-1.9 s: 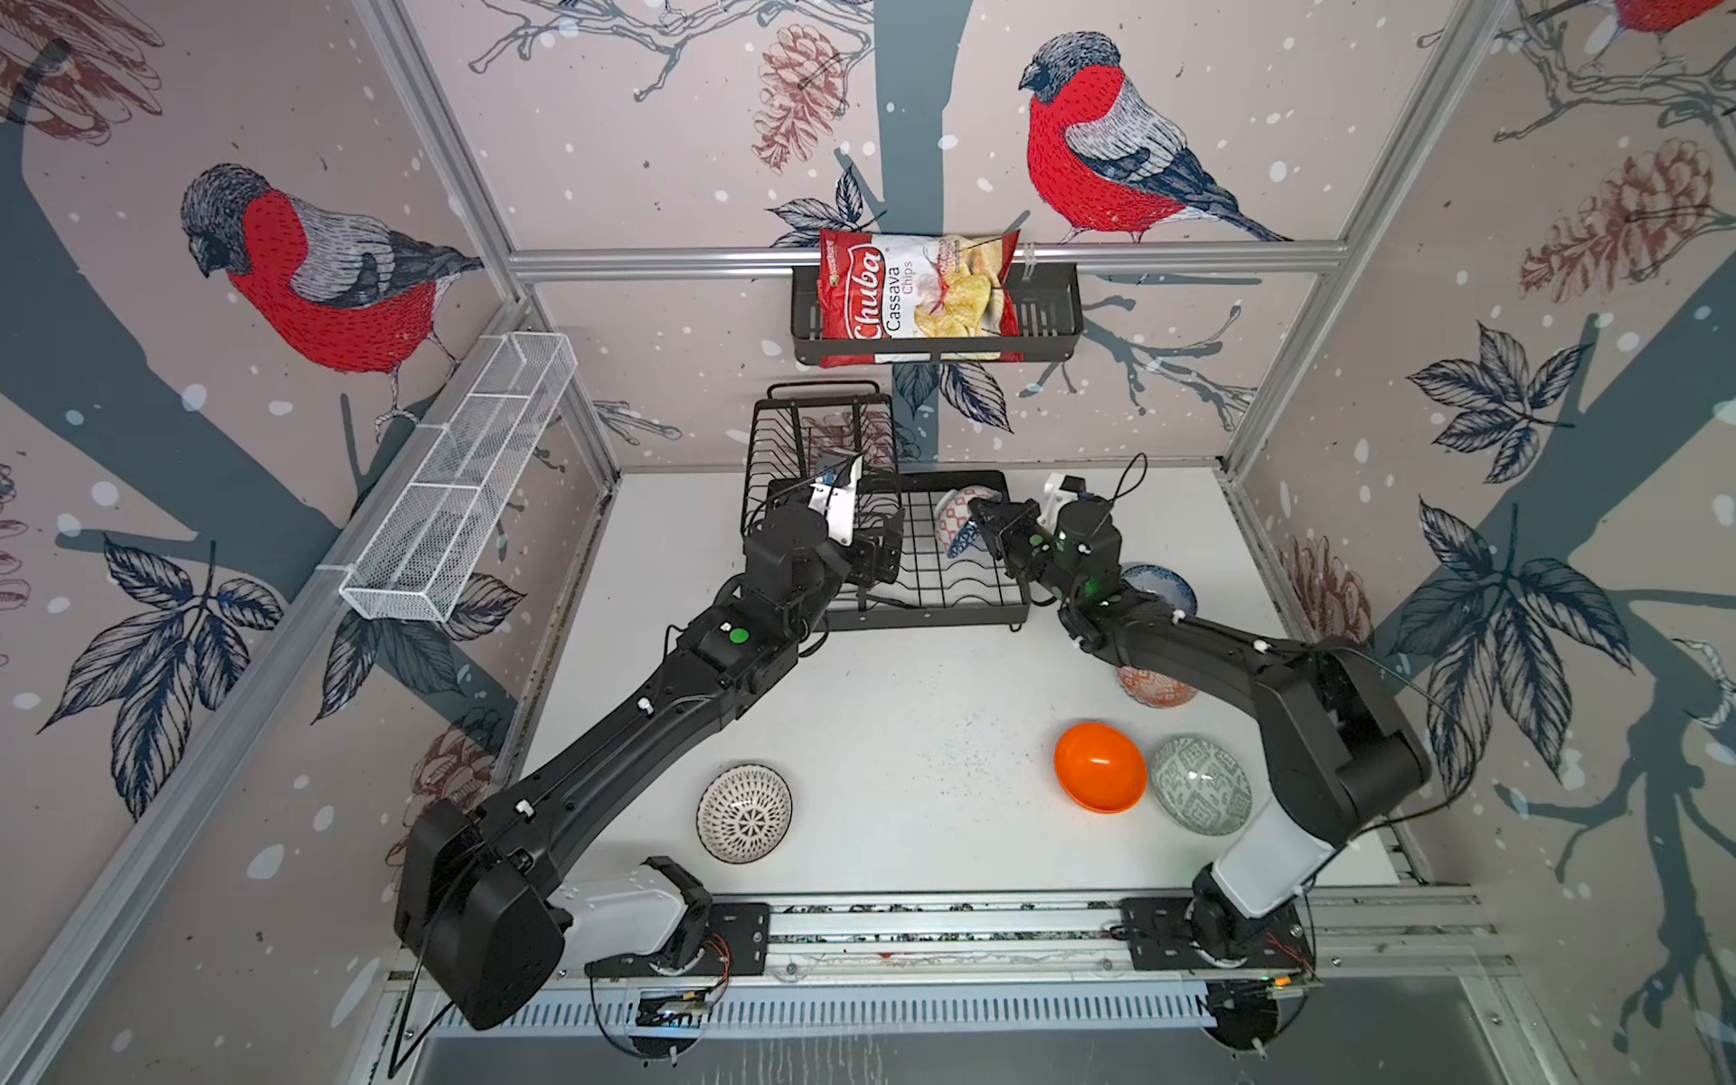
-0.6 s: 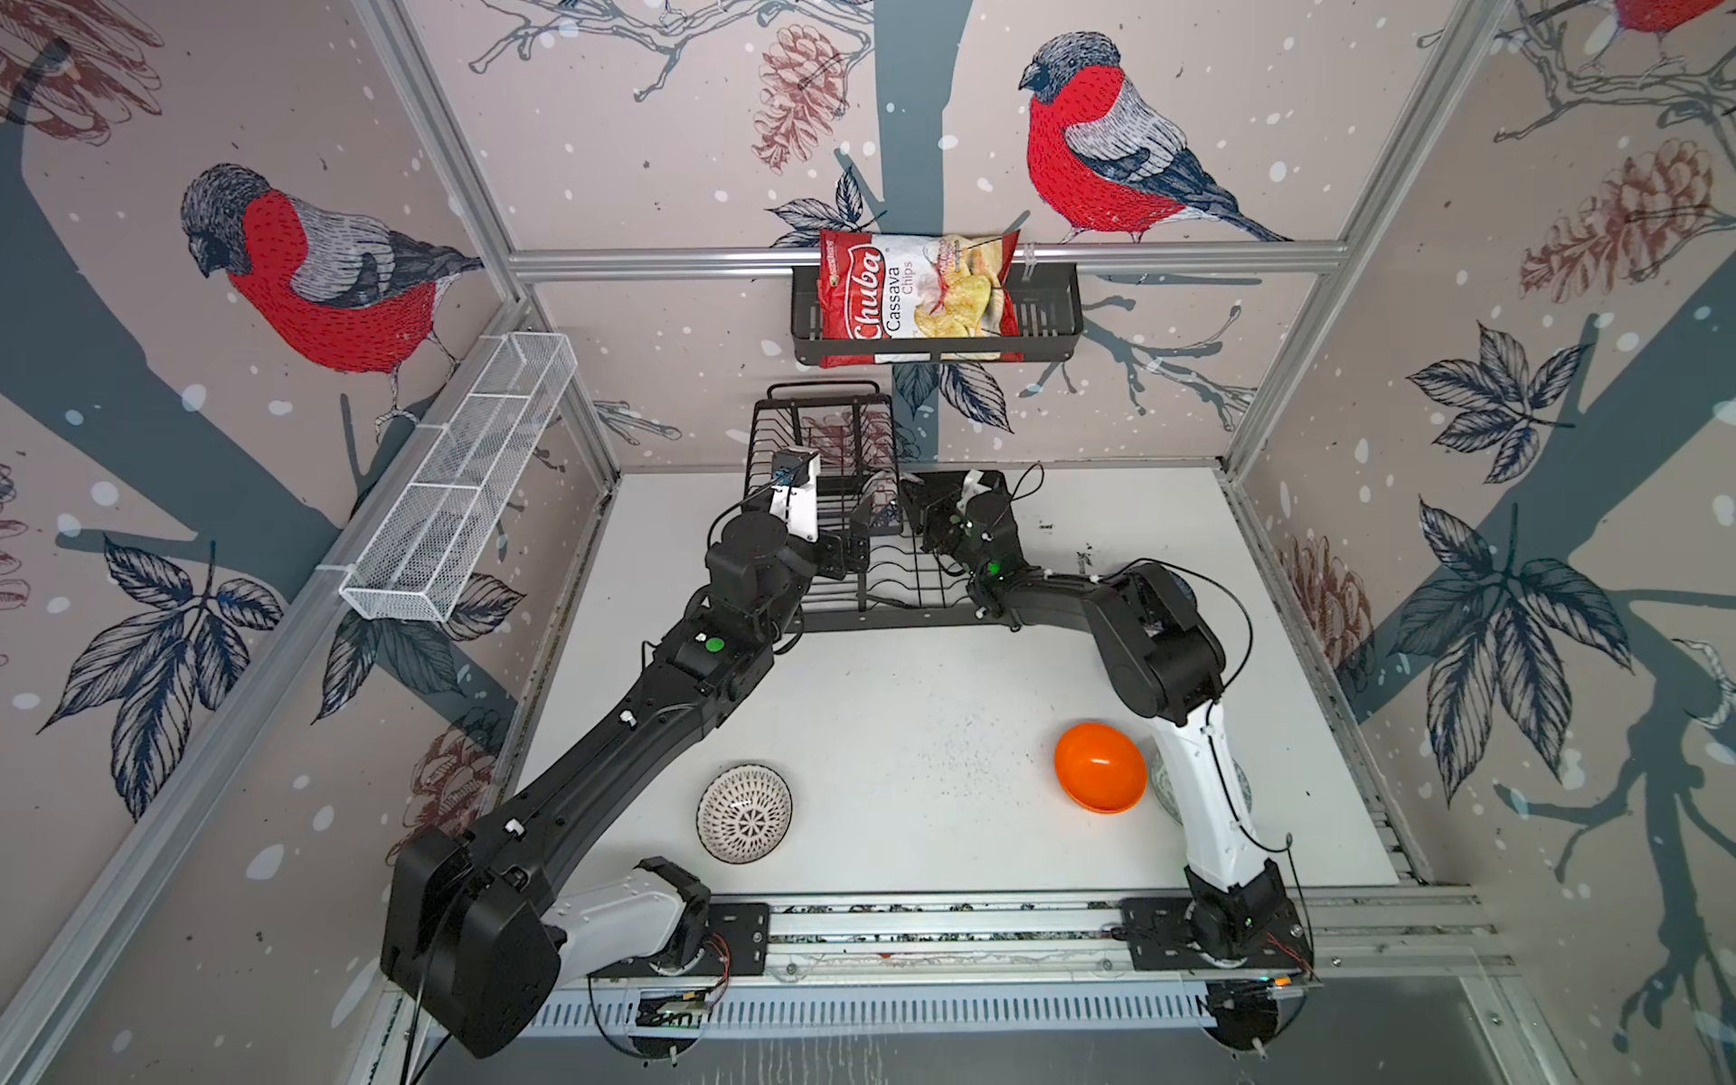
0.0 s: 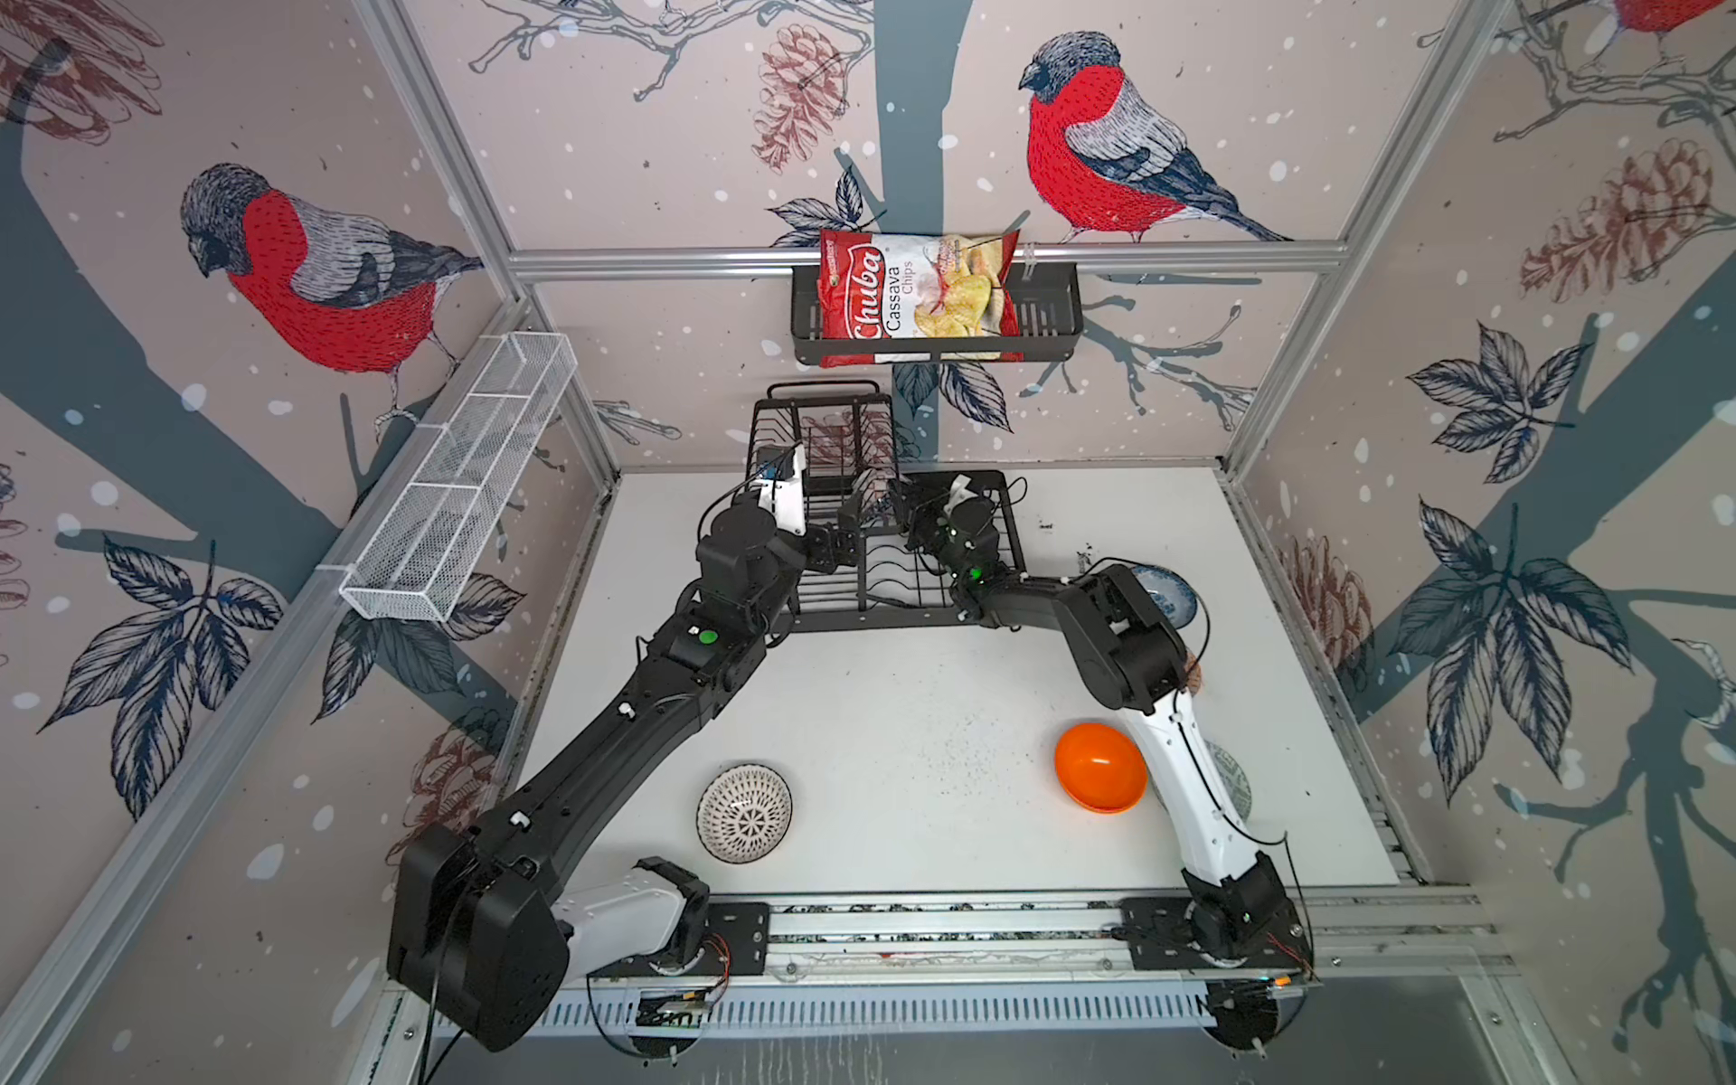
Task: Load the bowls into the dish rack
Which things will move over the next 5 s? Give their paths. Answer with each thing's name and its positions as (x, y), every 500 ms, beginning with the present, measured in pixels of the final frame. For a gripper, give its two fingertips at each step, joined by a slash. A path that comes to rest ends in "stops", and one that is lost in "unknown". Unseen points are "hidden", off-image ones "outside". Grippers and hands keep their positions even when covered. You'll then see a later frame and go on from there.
robot's left gripper: (786, 485)/(858, 495) (784, 484)/(855, 494) (783, 484)/(854, 493) (782, 484)/(853, 493) (783, 484)/(853, 493) (782, 484)/(852, 493) (777, 483)/(848, 490) (752, 472)/(826, 474) (715, 548)/(788, 531) (720, 692)/(773, 644) (735, 753)/(764, 682)
robot's right gripper: (889, 480)/(888, 482) (890, 485)/(890, 487) (898, 492)/(897, 494) (901, 493)/(899, 497) (902, 491)/(899, 497) (913, 480)/(909, 490) (946, 475)/(940, 491) (975, 470)/(981, 506) (983, 468)/(1019, 505) (1004, 495)/(1053, 524) (999, 524)/(1051, 549)

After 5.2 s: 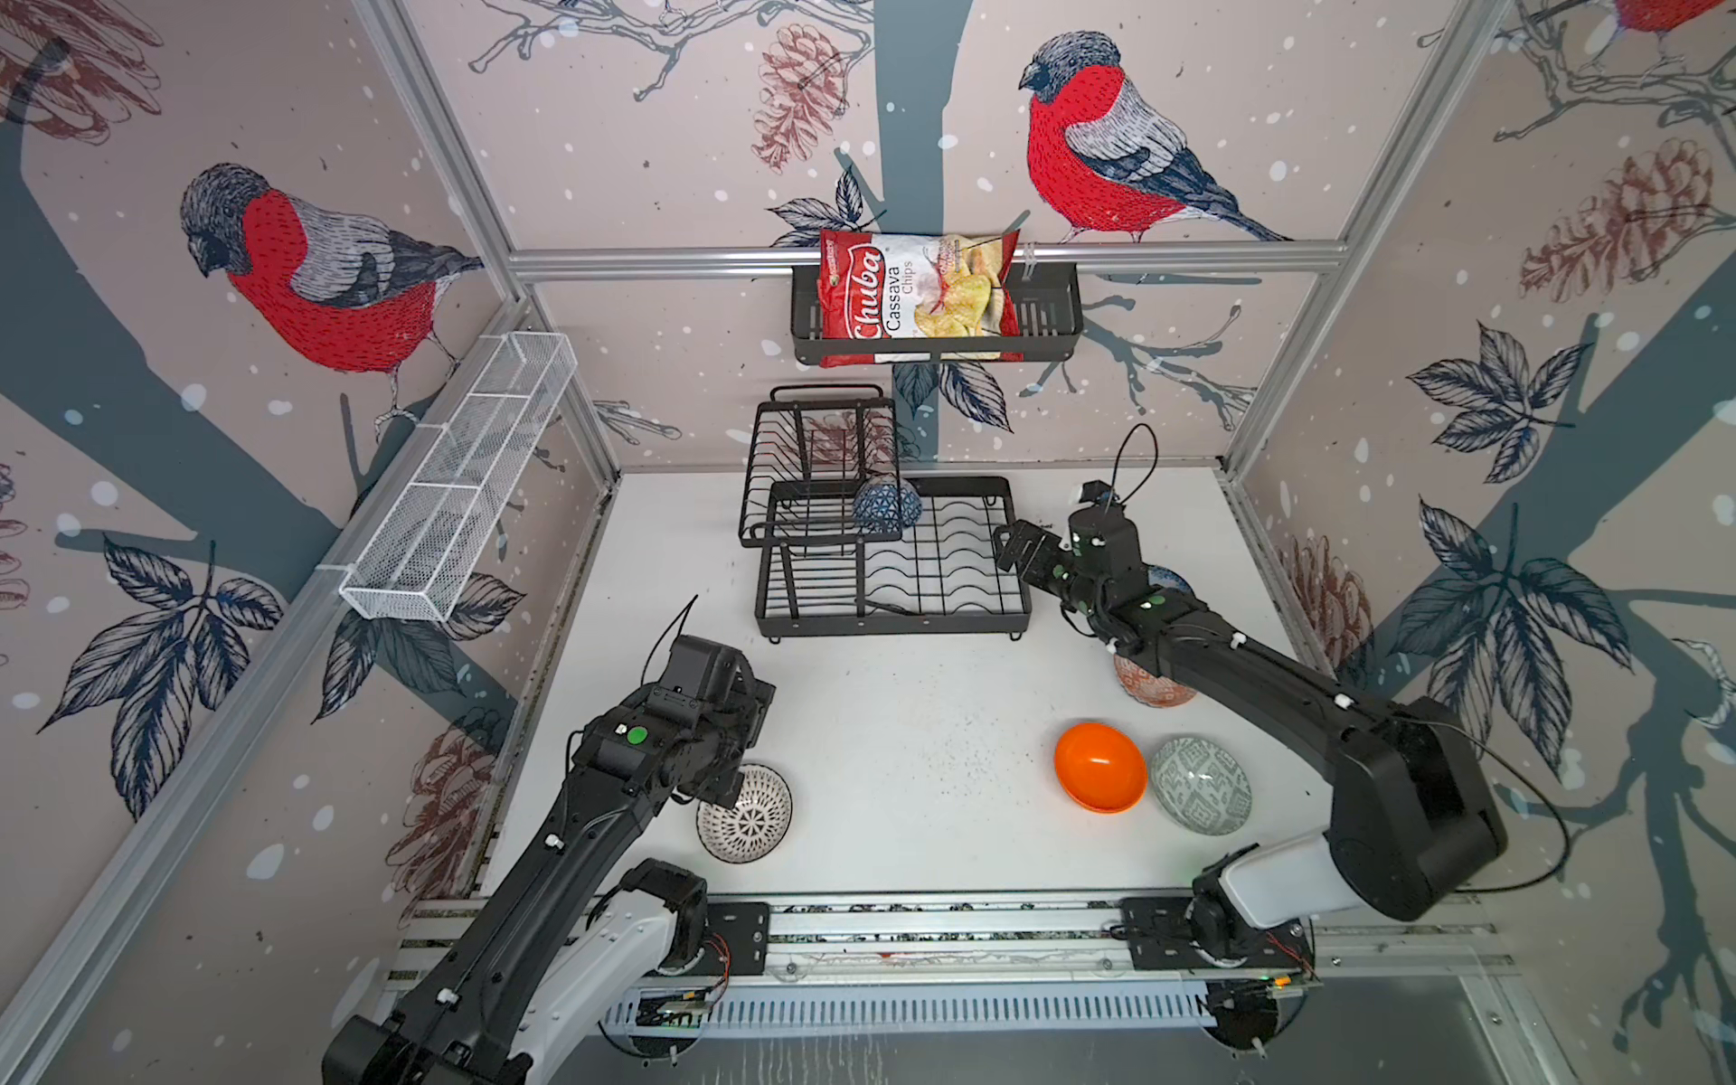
white lattice-patterned bowl: (743, 811) (743, 811) (743, 811) (752, 797) (763, 778) (785, 761) (823, 743) (861, 726) (876, 719) stops
robot's left gripper: (739, 773)/(766, 699) (749, 789)/(777, 717) (753, 787)/(783, 717) (761, 777)/(794, 710) (788, 757)/(826, 696) (818, 744)/(865, 693) (863, 735)/(918, 696) (911, 702)/(972, 676) (831, 669)/(900, 662) (784, 722)/(846, 710) (821, 722)/(854, 716)
robot's right gripper: (995, 532)/(1047, 556) (993, 534)/(1045, 558) (1004, 531)/(1055, 556) (1005, 531)/(1055, 557) (1008, 526)/(1058, 552) (1019, 525)/(1066, 553) (1031, 526)/(1078, 555) (1063, 522)/(1107, 555) (1083, 524)/(1126, 559) (1057, 530)/(1103, 560) (1058, 533)/(1104, 563)

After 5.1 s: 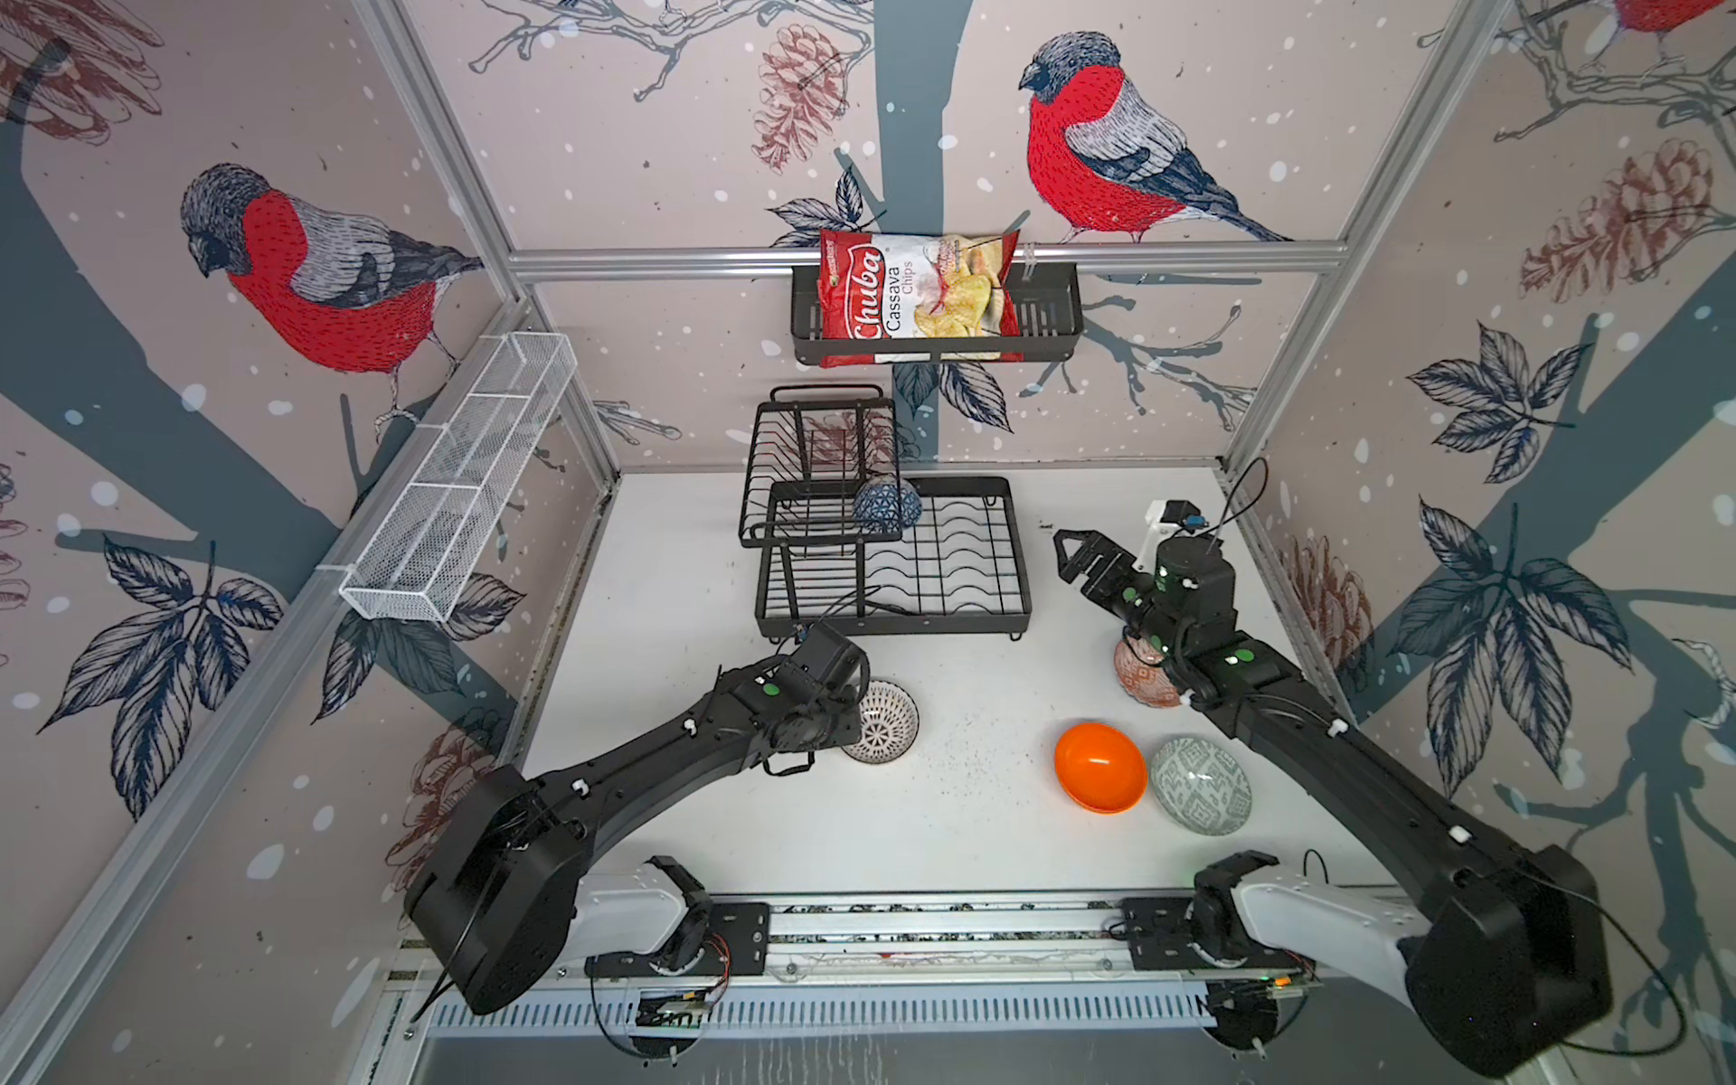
white lattice-patterned bowl: (876, 719) (887, 719) (941, 665) (1017, 576) (1027, 522) (1022, 505) (1015, 501) (1009, 500) stops
robot's left gripper: (823, 725)/(853, 720) (844, 723)/(848, 723) (903, 664)/(907, 663) (990, 567)/(994, 567) (976, 513)/(981, 512) (975, 504)/(980, 504) (977, 506)/(982, 506) (971, 504)/(975, 504) (965, 504)/(969, 504) (958, 511)/(963, 511) (966, 511)/(979, 513)
robot's right gripper: (1058, 535)/(1104, 565) (1060, 536)/(1106, 566) (1075, 522)/(1118, 554) (1124, 445)/(1153, 486) (1095, 434)/(1103, 472) (1057, 444)/(1057, 480) (1041, 439)/(1038, 471) (1022, 441)/(1020, 468) (999, 448)/(999, 467) (992, 462)/(992, 467) (1000, 467)/(1000, 472)

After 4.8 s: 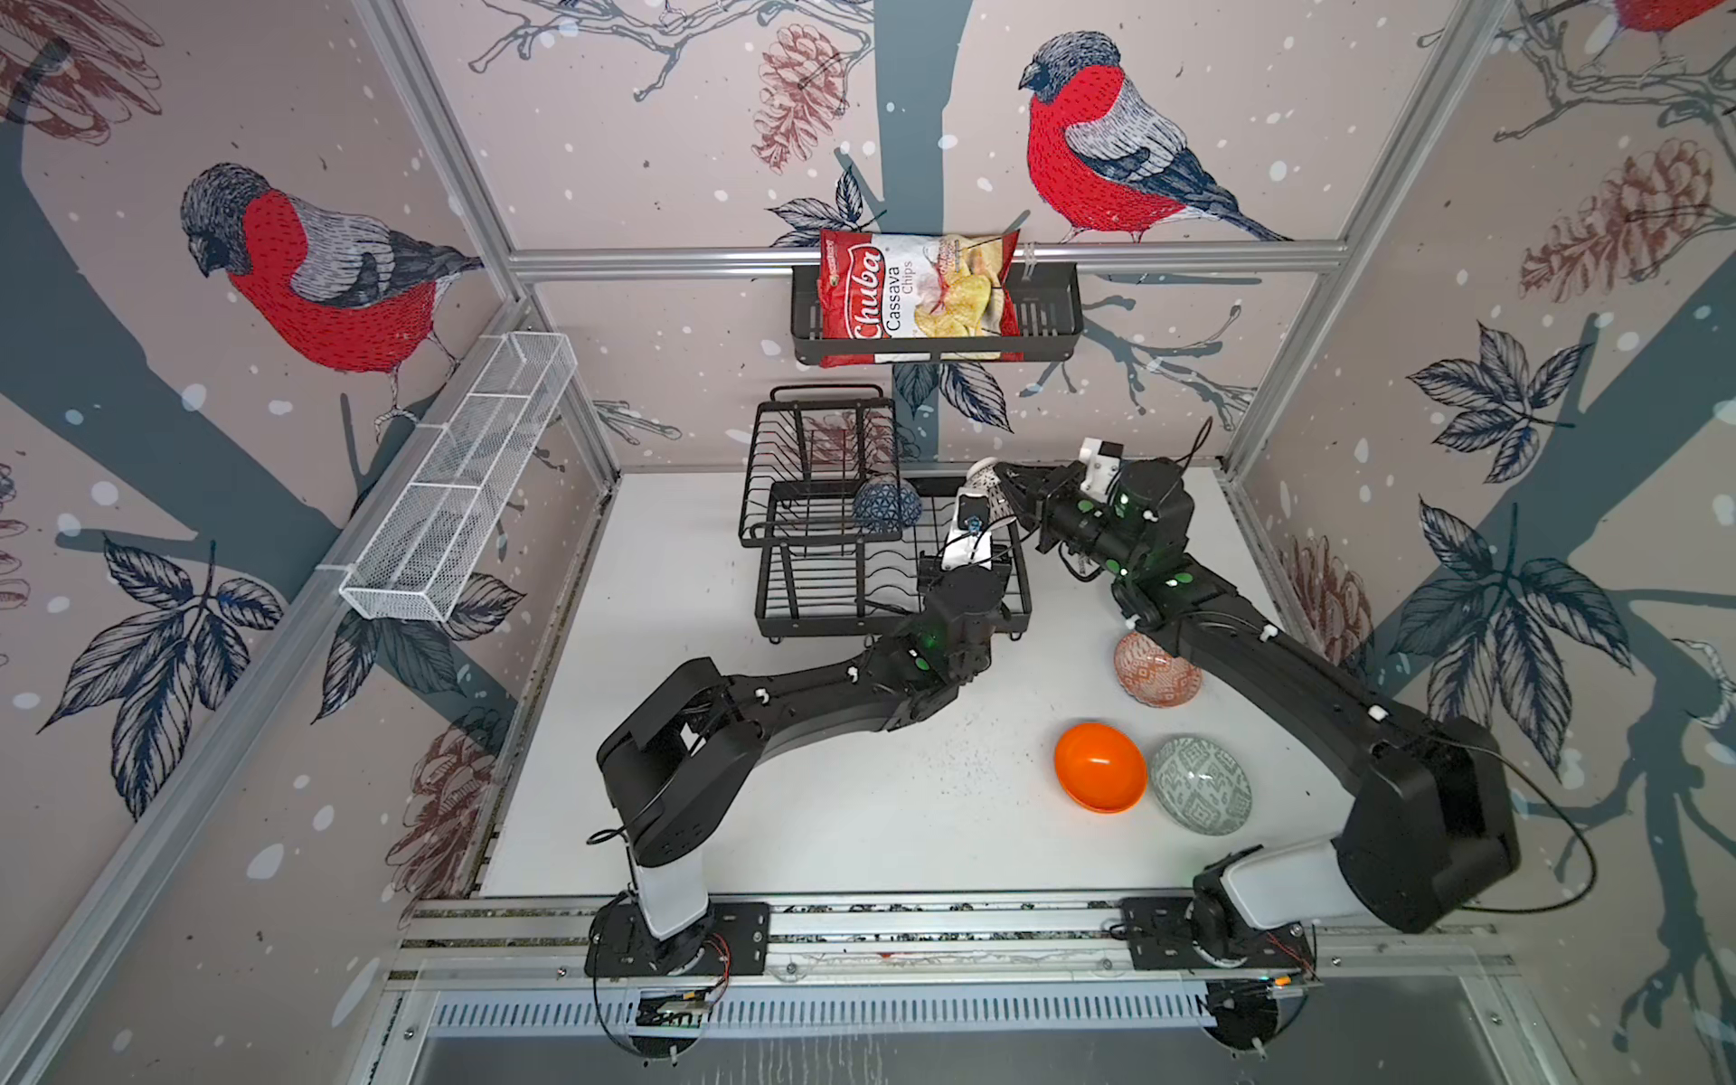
white lattice-patterned bowl: (993, 496) (1002, 494) (1012, 500) (999, 515) (963, 527) (927, 527) (913, 527) (904, 528) hidden hidden hidden
robot's left gripper: (963, 513)/(967, 514) (946, 501)/(995, 507) (907, 490)/(982, 508) (881, 466)/(953, 492) (832, 483)/(905, 515) (835, 479)/(903, 515) stops
robot's right gripper: (997, 467)/(997, 471) (1011, 468)/(1011, 472) (1027, 476)/(1028, 480) (1007, 495)/(1007, 498) (966, 508)/(967, 511) (925, 507)/(926, 510) (893, 505)/(894, 508) (879, 502)/(879, 505) (877, 510)/(877, 513) stops

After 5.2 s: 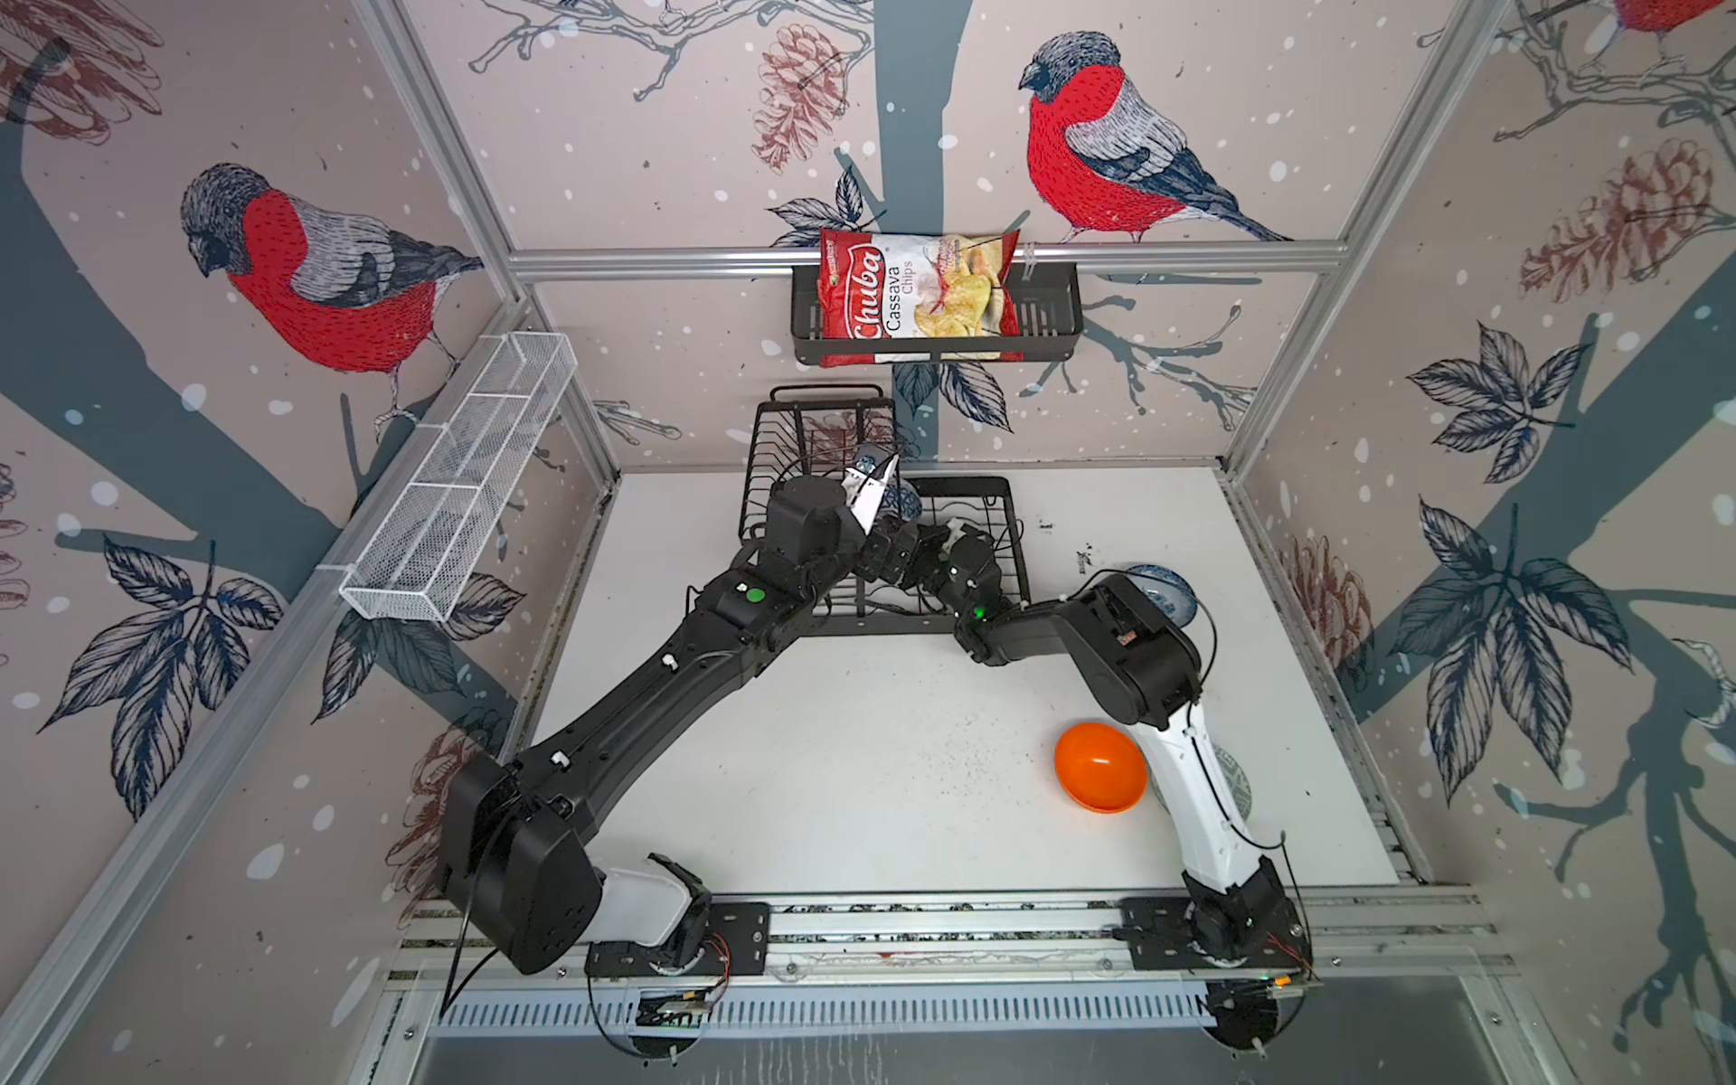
robot's left gripper: (846, 486)/(912, 521) (845, 485)/(911, 520) (844, 484)/(909, 519) (841, 483)/(907, 517) (830, 484)/(898, 517) (887, 508)/(950, 552) (929, 560)/(991, 607) (955, 587)/(1017, 635) (962, 611)/(1026, 657) stops
robot's right gripper: (883, 518)/(880, 525) (883, 517)/(880, 527) (888, 515)/(884, 528) (892, 500)/(888, 518) (938, 496)/(936, 531) (1005, 494)/(1031, 538) (1085, 601)/(1127, 644) (1091, 661)/(1139, 703) (1085, 688)/(1134, 723) (1073, 699)/(1122, 729) (1073, 668)/(1122, 693)

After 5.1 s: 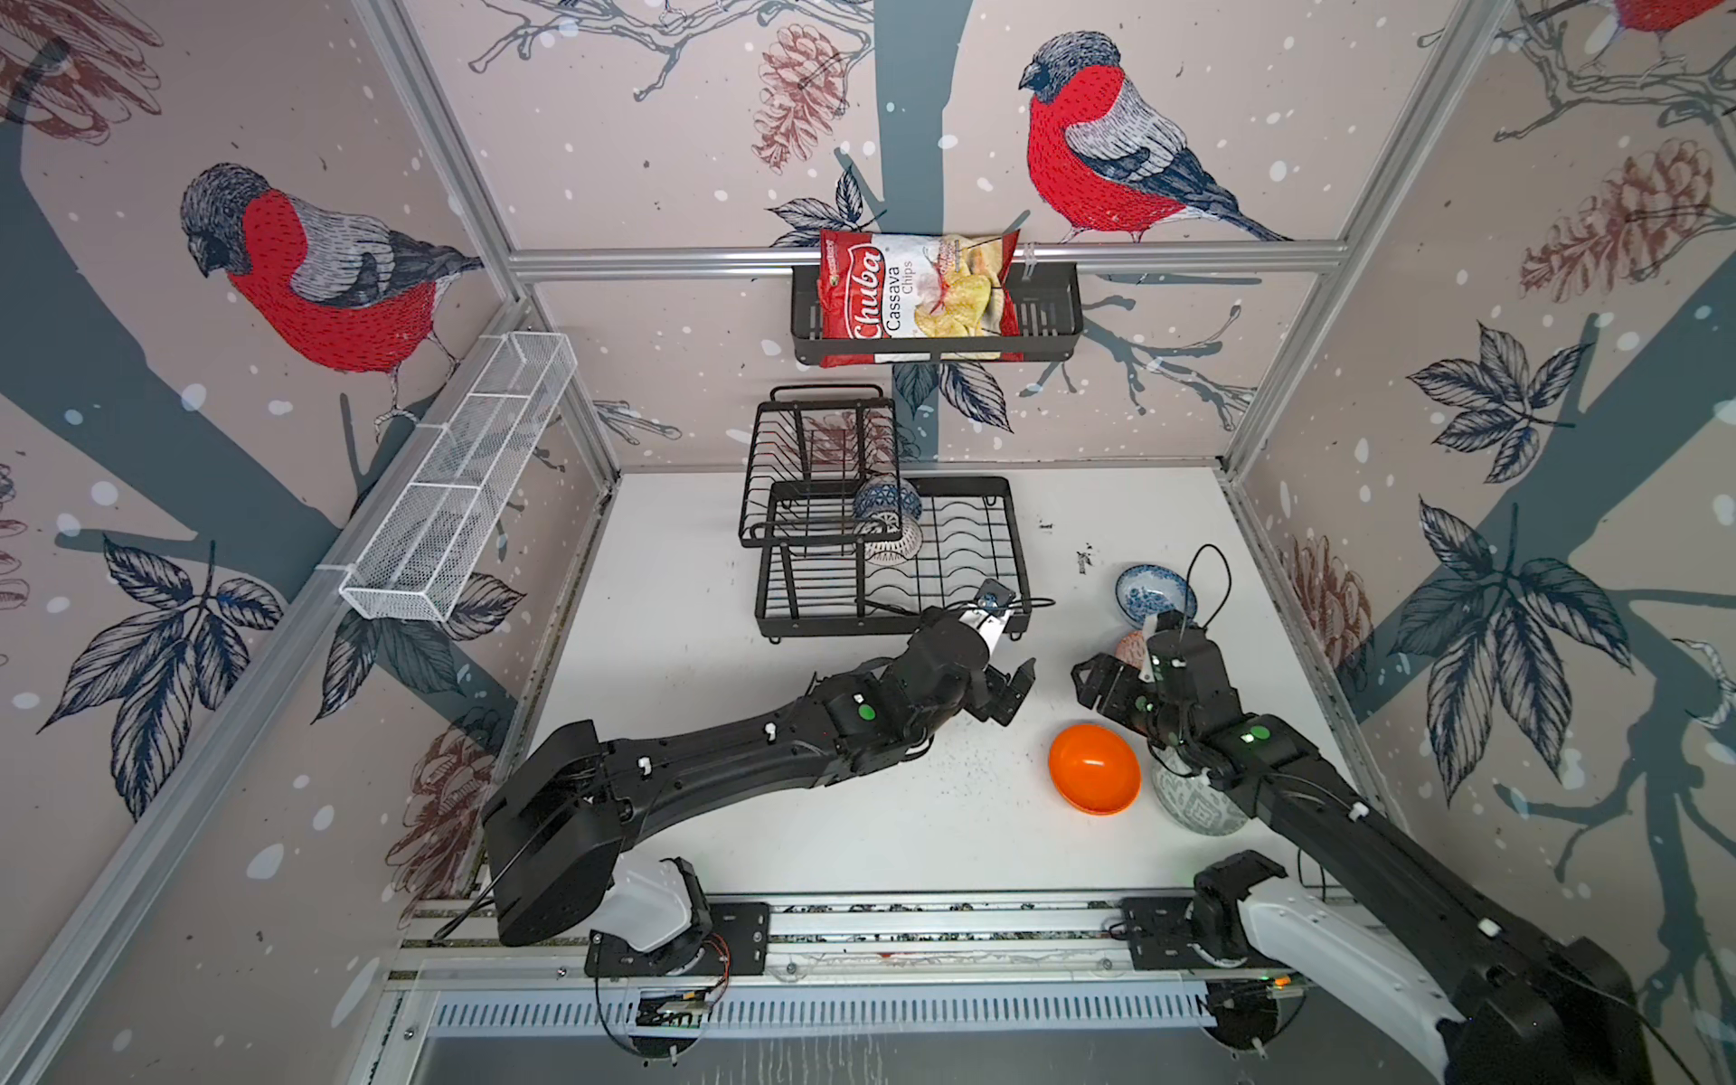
orange bowl: (1093, 768) (1093, 768) (1090, 774) (1088, 776) (1088, 776) (1083, 769) (1068, 742) (1052, 713) (1044, 706) (1036, 699) (1031, 694)
robot's left gripper: (966, 618)/(1030, 662) (962, 624)/(1024, 669) (958, 627)/(1021, 671) (952, 624)/(1016, 668) (943, 623)/(1008, 666) (920, 619)/(988, 655) (883, 613)/(953, 638) (864, 609)/(936, 627) (872, 607)/(942, 625) (896, 618)/(963, 640) (908, 625)/(973, 648)
robot's right gripper: (1074, 671)/(1122, 696) (1063, 708)/(1110, 725) (1061, 716)/(1108, 732) (1043, 705)/(1090, 718) (1031, 737)/(1079, 747) (1030, 744)/(1063, 751) (1021, 728)/(1031, 729) (984, 688)/(995, 689) (976, 661)/(1009, 665) (1066, 681)/(1104, 695) (1056, 695)/(1081, 705)

